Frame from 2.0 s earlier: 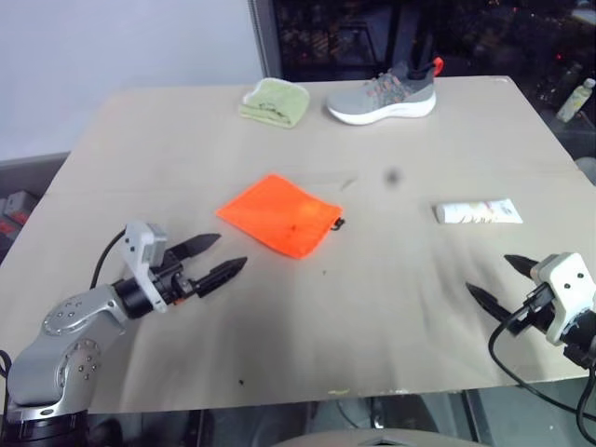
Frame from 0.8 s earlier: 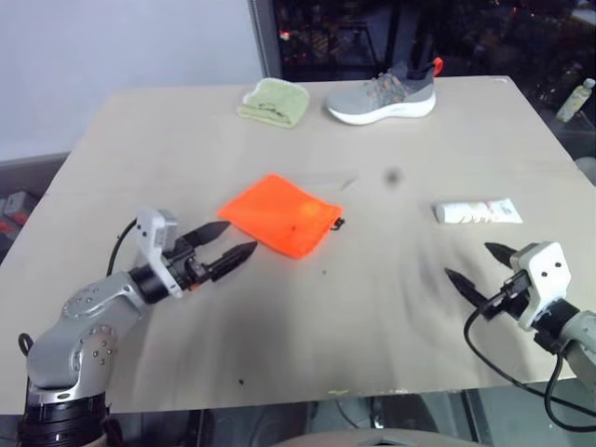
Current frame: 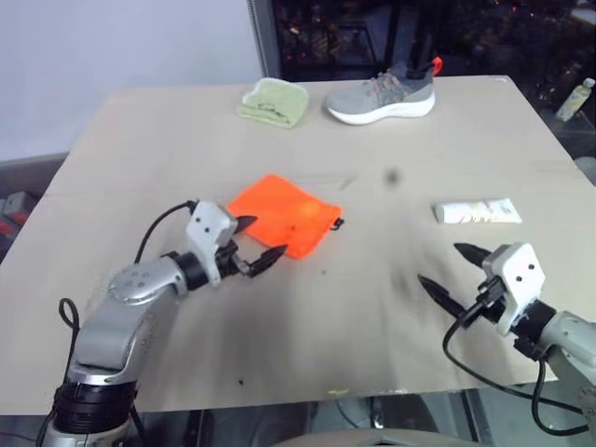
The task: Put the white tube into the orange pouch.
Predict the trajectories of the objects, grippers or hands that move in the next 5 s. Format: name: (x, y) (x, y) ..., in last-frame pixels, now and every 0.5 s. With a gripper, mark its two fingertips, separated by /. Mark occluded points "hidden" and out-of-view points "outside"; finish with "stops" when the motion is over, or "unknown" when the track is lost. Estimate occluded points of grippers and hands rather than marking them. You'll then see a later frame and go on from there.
left gripper: (258, 218)/(288, 246) (269, 218)/(296, 237) (277, 227)/(294, 240) (277, 230)/(294, 247) (285, 225)/(302, 245) (288, 228)/(306, 249) (284, 232)/(299, 251) (281, 232)/(293, 243) (266, 233)/(273, 242) (255, 218)/(274, 245) (250, 227)/(273, 252)
right gripper: (453, 244)/(417, 275) (454, 242)/(415, 272) (451, 242)/(413, 272) (449, 241)/(411, 271) (446, 236)/(408, 267) (445, 241)/(409, 274) (452, 240)/(415, 273) (453, 241)/(415, 273) (451, 242)/(413, 273) (433, 239)/(398, 274) (406, 239)/(380, 290)

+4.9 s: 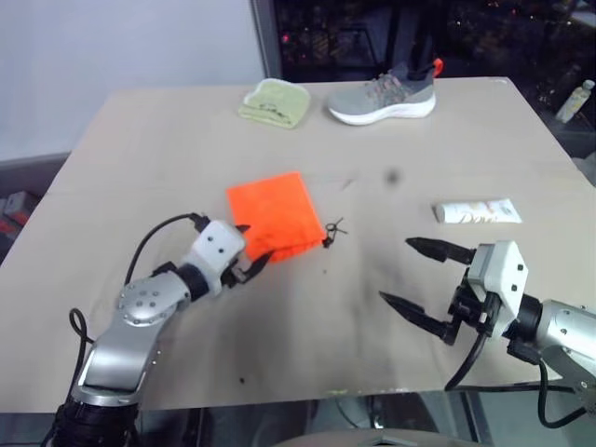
orange drawstring pouch: (276, 217) (276, 217) (277, 217) (277, 213) (281, 206) (277, 208) (275, 210) stops
white tube: (479, 212) (479, 212) (479, 212) (479, 212) (479, 212) (475, 210) (467, 209) (428, 209) (405, 224) (381, 239) (367, 248)
left gripper: (250, 226)/(275, 250) (247, 229)/(269, 256) (249, 225)/(270, 255) (266, 219)/(272, 228) (278, 197)/(280, 201) (286, 193)/(288, 197) (278, 204)/(280, 208) (275, 201)/(277, 205) (273, 207)/(275, 211) (271, 213)/(273, 217) (271, 218)/(273, 222)
right gripper: (405, 240)/(379, 291) (411, 235)/(384, 286) (415, 235)/(386, 284) (420, 234)/(389, 277) (472, 205)/(448, 241) (490, 194)/(479, 226) (475, 199)/(469, 219) (442, 200)/(439, 218) (418, 213)/(419, 234) (394, 226)/(400, 251) (372, 227)/(384, 258)

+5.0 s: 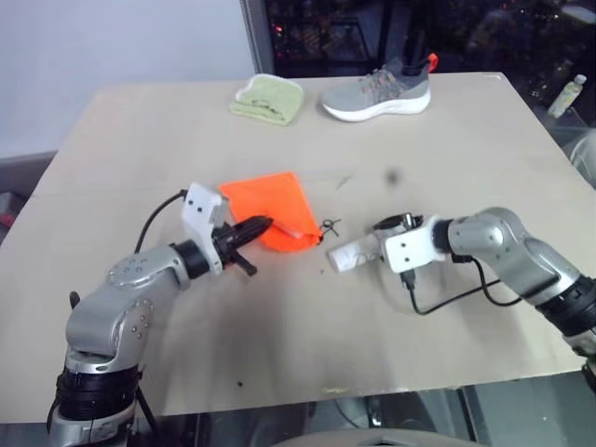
orange drawstring pouch: (271, 210) (267, 212) (271, 210) (267, 211) (266, 210) (262, 211) (259, 211) (255, 215) (251, 218) (250, 220) (254, 217)
white tube: (367, 248) (363, 249) (364, 267) (317, 260) (318, 262) (311, 261) (290, 245) (272, 226) (272, 230) (274, 233) (277, 226)
right gripper: (372, 227)/(384, 258) (369, 232)/(377, 256) (374, 258)/(370, 275) (323, 262)/(317, 272) (322, 266)/(317, 275) (317, 261)/(311, 270) (292, 245)/(287, 253) (280, 221)/(277, 231) (291, 217)/(288, 230) (295, 216)/(292, 232) (304, 210)/(302, 218)

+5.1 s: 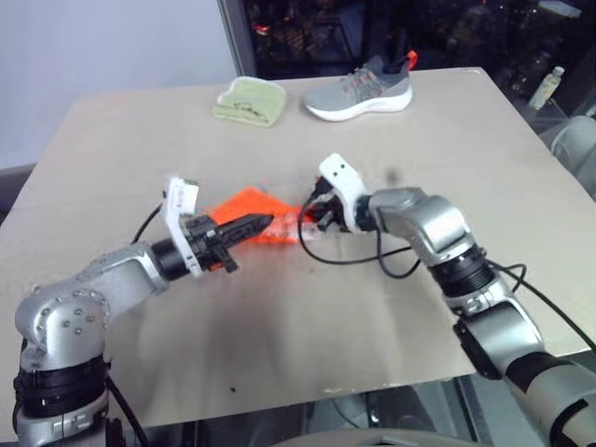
orange drawstring pouch: (255, 217) (303, 190) (324, 194) (323, 196) (325, 195) (332, 192) (337, 181) (336, 199) (339, 222) stops
white tube: (277, 224) hidden hidden hidden hidden hidden hidden (333, 203) (342, 229) stops
left gripper: (272, 214)/(274, 218) (264, 159)/(266, 163) (303, 138)/(304, 142) (299, 144)/(301, 148) (298, 144)/(300, 148) (306, 144)/(308, 147) (309, 129)/(311, 132) (311, 176)/(313, 180) (333, 193)/(342, 206) (372, 220)/(374, 239) (388, 218)/(391, 236)
right gripper: (305, 209)/(304, 215) (338, 141)/(337, 144) (385, 133)/(383, 136) (376, 183)/(369, 193) (382, 196)/(375, 207) (403, 171)/(400, 178) (412, 139)/(411, 142) (391, 157)/(390, 161) (397, 207)/(396, 210) (395, 220)/(395, 223) (389, 217)/(389, 221)

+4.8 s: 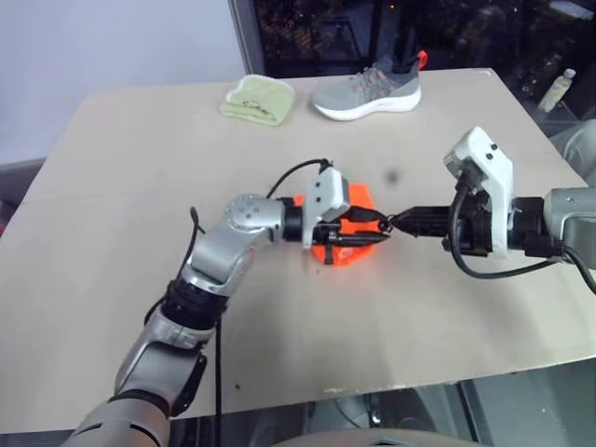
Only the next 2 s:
left gripper: (386, 220)/(390, 237) (389, 216)/(393, 235) (391, 219)/(395, 229) (372, 228)/(375, 238) (354, 237)/(355, 246)
right gripper: (390, 218)/(390, 222) (387, 215)/(387, 219) (386, 212)/(386, 216) (399, 187)/(399, 191) (412, 162)/(412, 165)

